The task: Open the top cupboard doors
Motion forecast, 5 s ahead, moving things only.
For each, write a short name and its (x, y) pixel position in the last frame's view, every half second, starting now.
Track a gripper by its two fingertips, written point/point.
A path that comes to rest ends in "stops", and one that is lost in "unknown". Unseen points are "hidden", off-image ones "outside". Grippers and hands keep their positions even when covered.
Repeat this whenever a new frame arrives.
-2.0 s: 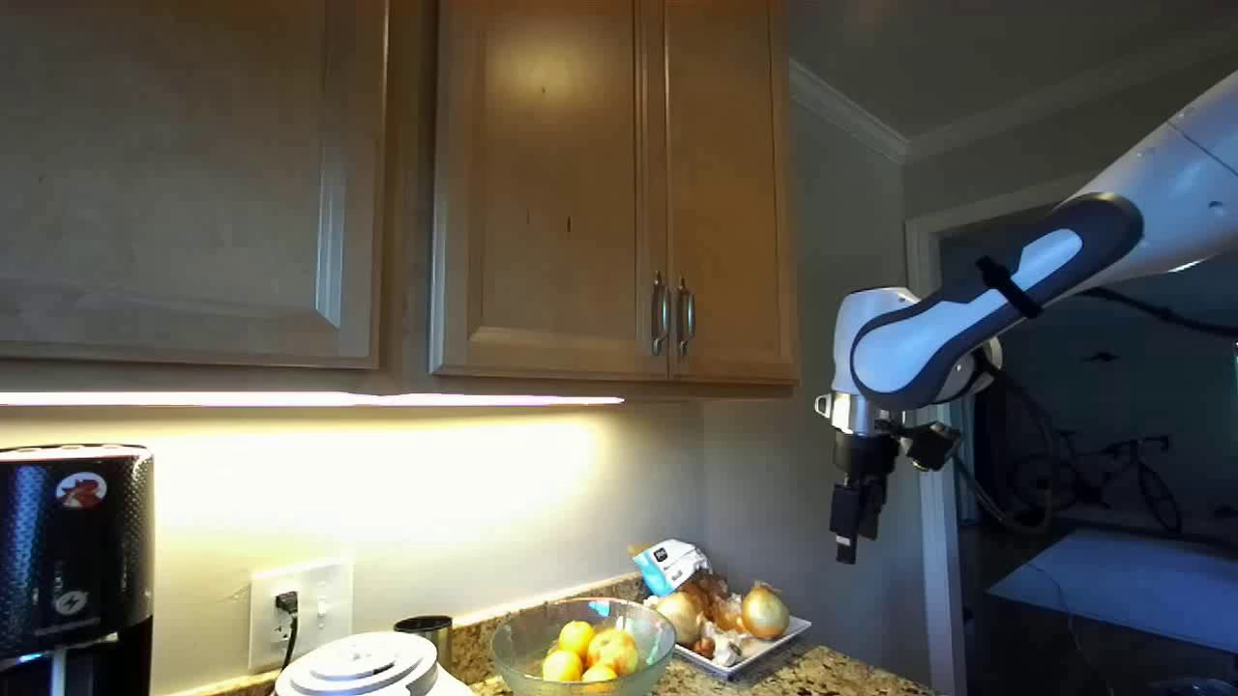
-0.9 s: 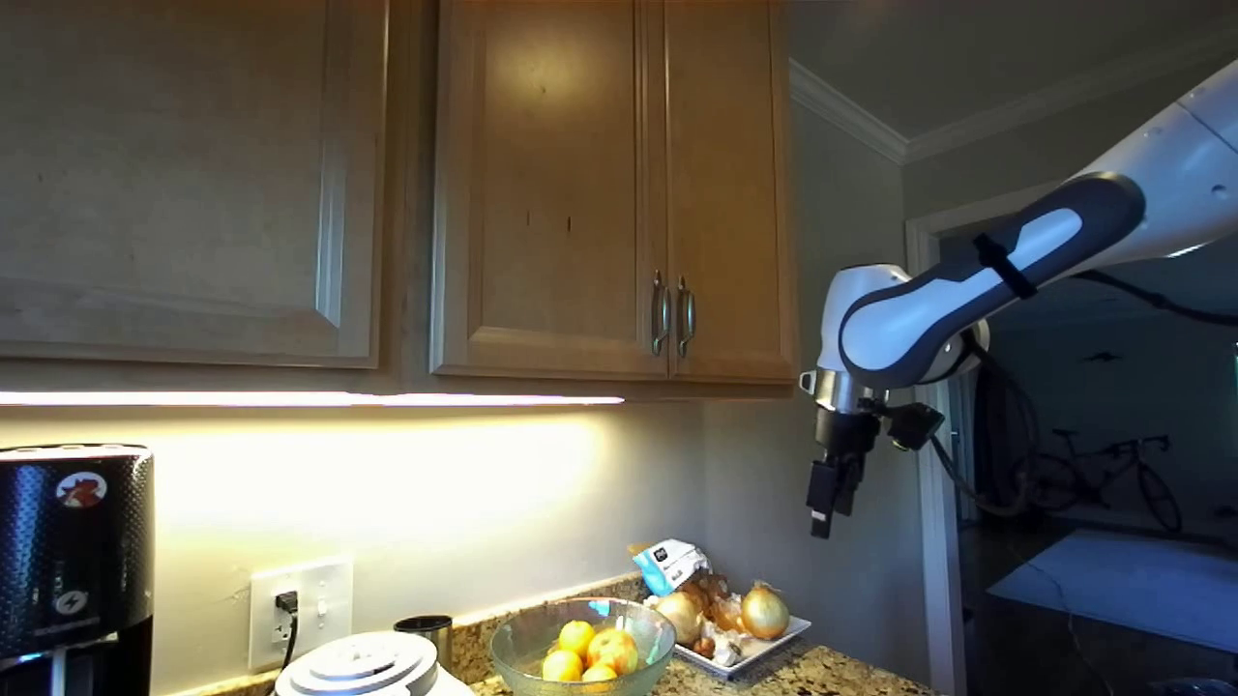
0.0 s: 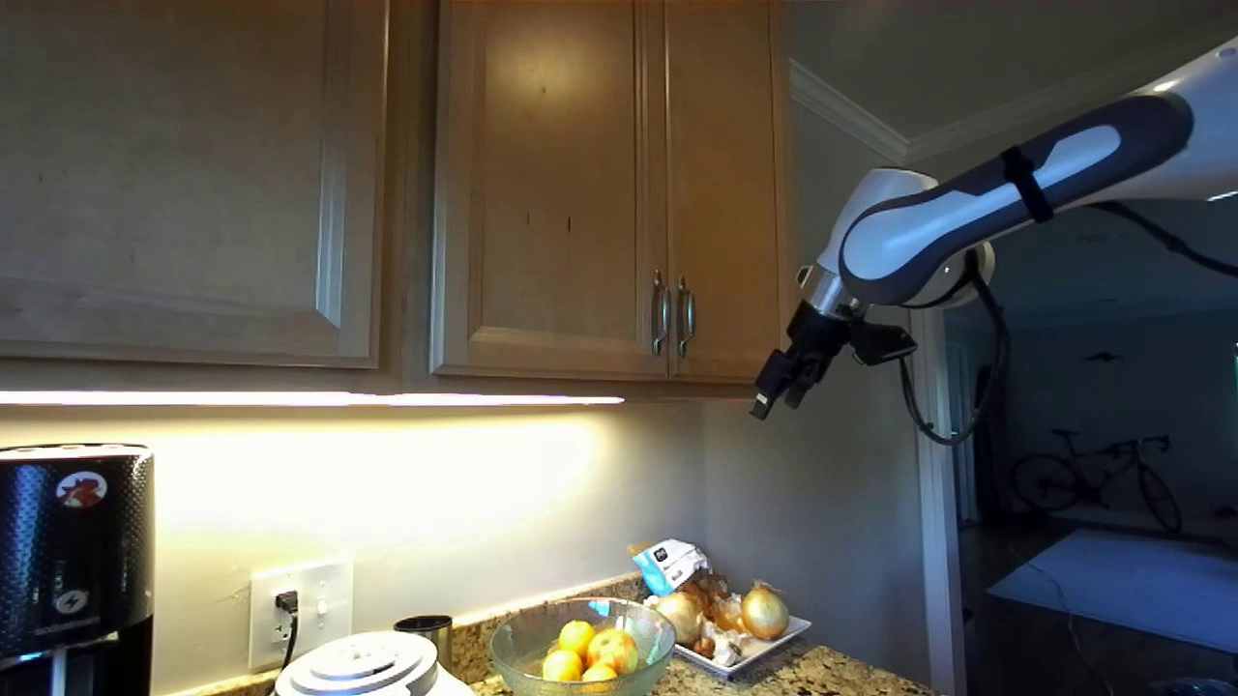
wooden cupboard door with metal handle: (731, 186) (731, 186) (731, 186) (731, 186) (731, 186) (731, 186) (732, 186) (745, 184) (783, 182) (823, 182) (828, 182)
gripper: (790, 405)/(760, 416) (775, 350)/(742, 351) (752, 314)/(718, 310) (733, 311)/(699, 307) (706, 321)/(679, 317) (696, 318)/(685, 317) (694, 322)/(689, 321) (725, 319)/(720, 318) (811, 321)/(808, 321) (901, 342)/(893, 352) (981, 424)/(986, 449)

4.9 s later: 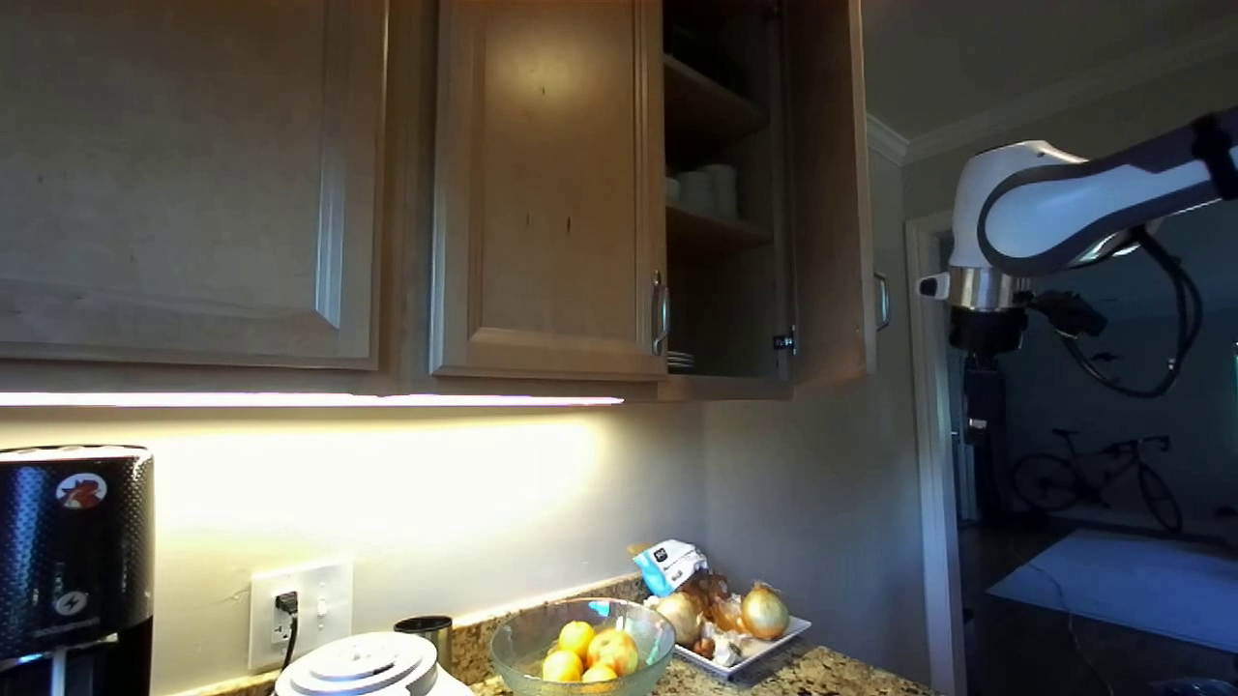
wooden cupboard door with metal handle: (828, 182) (826, 182) (826, 182) (815, 182) (825, 182) (837, 182) (850, 182) (872, 182) (892, 182) stops
gripper: (974, 416)/(976, 441) (981, 465)/(1012, 480) (908, 472)/(949, 484) (800, 441)/(810, 459) (789, 449)/(771, 463) (796, 445)/(758, 452) (859, 439)/(812, 448) (943, 455)/(892, 469) (938, 477)/(891, 492) (892, 485)/(856, 495) (864, 459)/(832, 470)

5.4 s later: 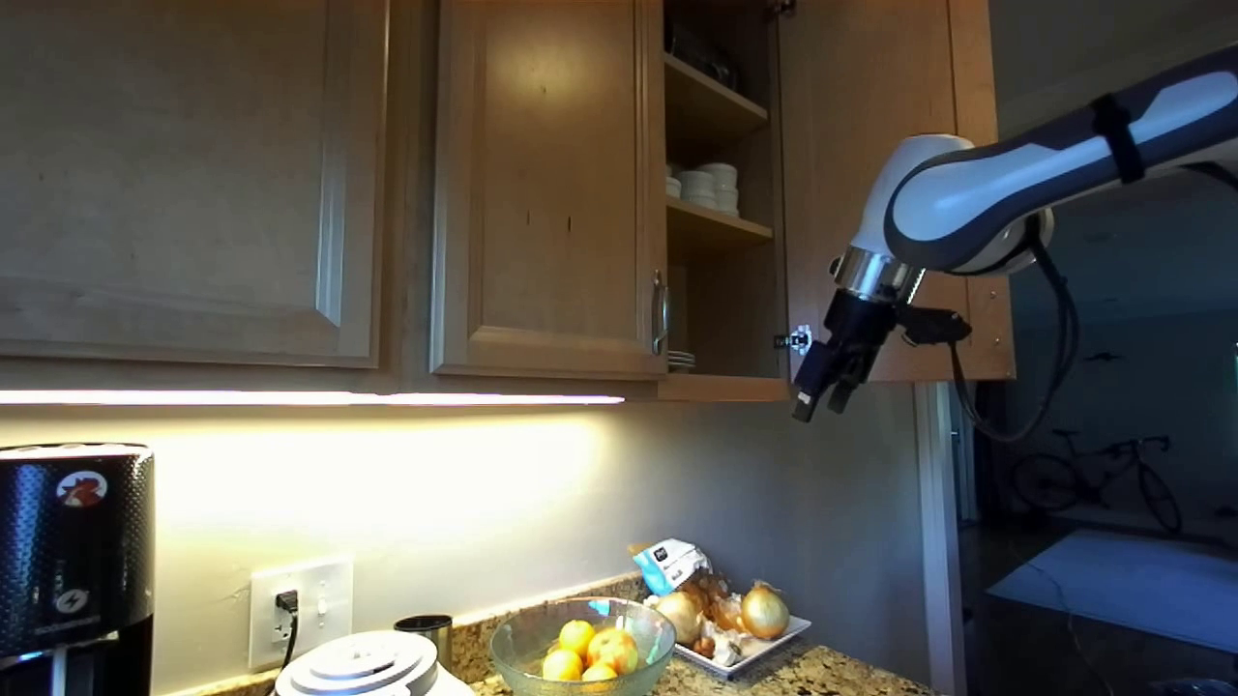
wooden cupboard door with metal handle: (551, 184) (551, 184) (551, 184) (551, 184) (551, 184) (551, 184) (551, 184) (551, 184) (553, 183) (566, 182) (579, 181)
gripper: (834, 411)/(803, 420) (808, 360)/(777, 367) (807, 359)/(776, 365) (769, 347)/(735, 351) (721, 335)/(685, 335) (703, 315)/(667, 312) (687, 324)/(658, 322) (669, 333)/(655, 332) (666, 332)/(659, 331) (695, 325)/(690, 325) (730, 308)/(729, 308)

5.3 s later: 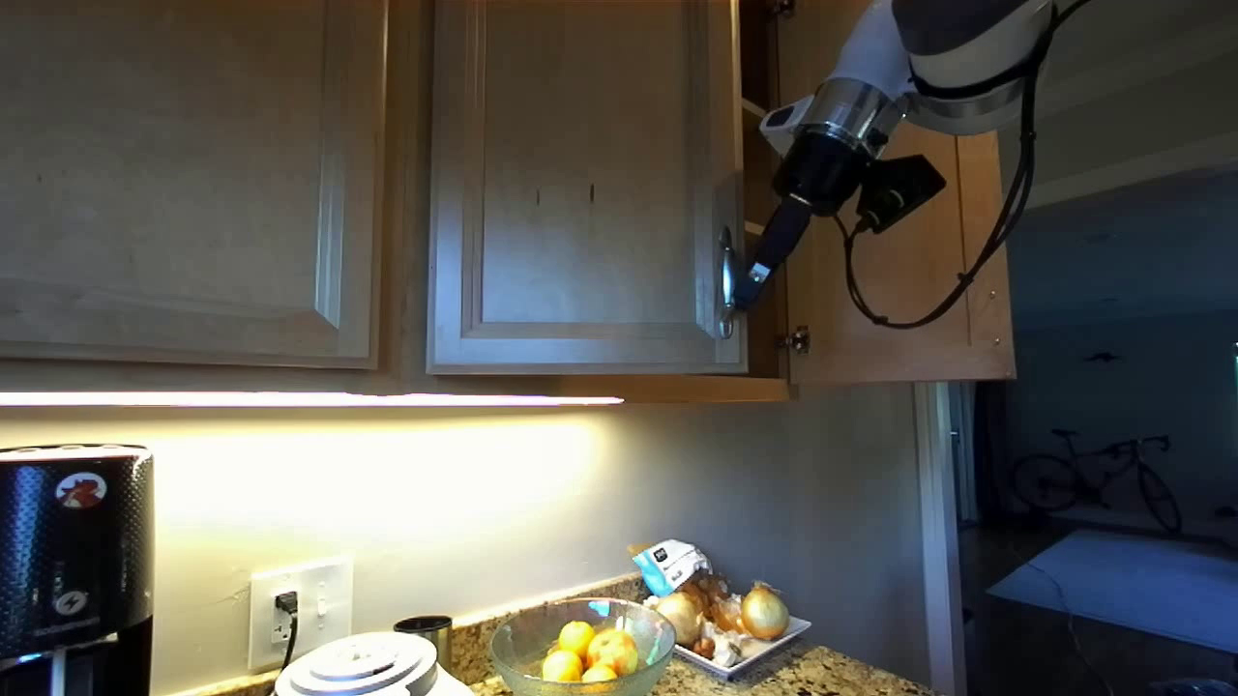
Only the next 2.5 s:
wooden cupboard door with metal handle: (586, 180) (585, 178) (584, 176) (510, 171) (451, 170) (486, 170)
gripper: (738, 309)/(741, 304) (753, 315)/(783, 286) (791, 347)/(869, 288) (799, 428)/(843, 382) (759, 430)/(767, 413) (754, 436)/(738, 434)

